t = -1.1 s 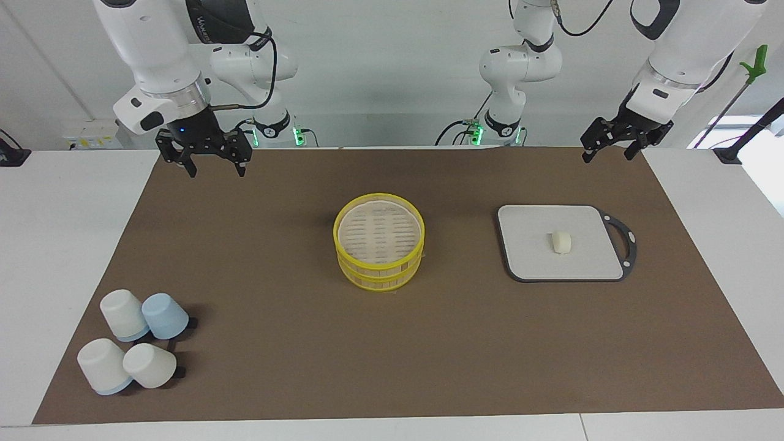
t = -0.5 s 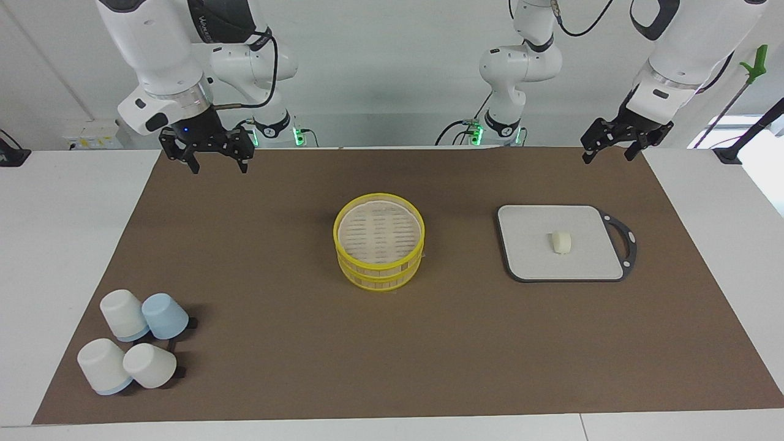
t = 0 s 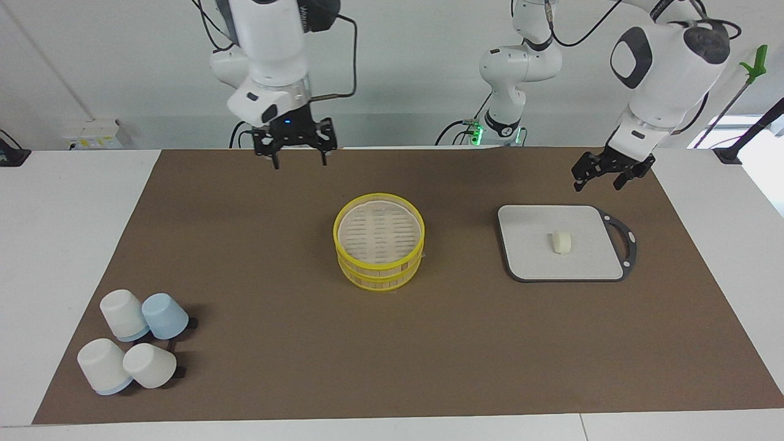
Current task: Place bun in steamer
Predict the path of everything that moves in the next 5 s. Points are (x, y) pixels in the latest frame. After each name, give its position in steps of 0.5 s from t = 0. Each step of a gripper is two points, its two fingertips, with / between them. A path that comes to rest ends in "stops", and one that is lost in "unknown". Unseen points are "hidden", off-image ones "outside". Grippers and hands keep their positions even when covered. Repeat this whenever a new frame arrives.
yellow bamboo steamer lid: (380, 234) (380, 234) (380, 234) (380, 234) (372, 233) (324, 218) (234, 200) (189, 201) (186, 203) (209, 208) (286, 209)
small white bun: (561, 243) (561, 243) (561, 243) (561, 244) (562, 244) (550, 242) (472, 234) (404, 239) (391, 249) stops
robot's left gripper: (574, 204)/(609, 203) (555, 235)/(586, 234) (548, 243)/(579, 244) (550, 244)/(574, 245) (557, 245)/(568, 245) (560, 243)/(569, 243) (463, 237)/(473, 235) (387, 238)/(397, 237) (383, 252)/(397, 250) (382, 248)/(414, 241) (474, 224)/(509, 215)
robot's right gripper: (326, 176)/(368, 174) (404, 232)/(440, 231) (407, 237)/(440, 235) (415, 238)/(432, 237) (420, 236)/(423, 236) (385, 223)/(388, 223) (280, 195)/(284, 195) (236, 195)/(240, 195) (241, 196)/(244, 196) (248, 196)/(252, 196) (335, 196)/(338, 195)

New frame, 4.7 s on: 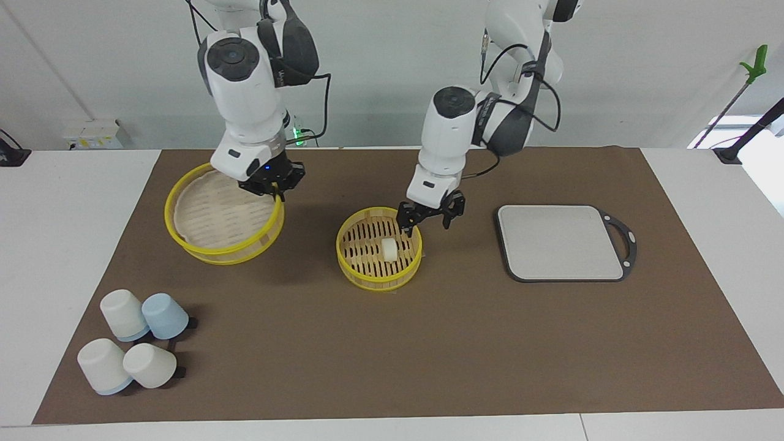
yellow bamboo steamer lid: (224, 212) (314, 212) (353, 230) (376, 241) (378, 239) stops
robot's left gripper: (407, 237)/(441, 229) (519, 215)/(555, 207) (571, 183)/(609, 179) (571, 165)/(609, 161) stops
robot's right gripper: (274, 200)/(277, 199) (377, 205)/(380, 204) (418, 231)/(421, 230) (418, 238)/(421, 237) (420, 235)/(423, 234) (421, 233)/(424, 233) (414, 232)/(425, 231) (392, 232)/(427, 230) (279, 202)/(322, 206) (216, 180)/(260, 181) (212, 168)/(255, 168)

